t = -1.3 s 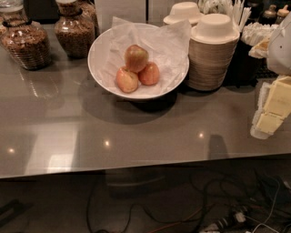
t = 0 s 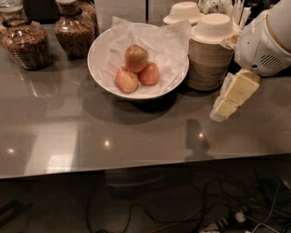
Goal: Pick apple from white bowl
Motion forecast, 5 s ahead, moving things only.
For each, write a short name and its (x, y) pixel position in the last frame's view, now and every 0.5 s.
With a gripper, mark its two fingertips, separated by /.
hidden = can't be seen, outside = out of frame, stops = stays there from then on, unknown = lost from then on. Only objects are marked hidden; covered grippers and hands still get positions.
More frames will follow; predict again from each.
robot gripper: (215, 118)/(222, 44) (182, 98)/(195, 29) (157, 78)/(171, 15) (147, 71)/(161, 14) (142, 69)/(155, 20) (138, 73)/(150, 29) (135, 79)/(145, 37) (133, 78)/(140, 43) (131, 75)/(137, 47) (130, 73)/(136, 50) (135, 71)/(141, 46)

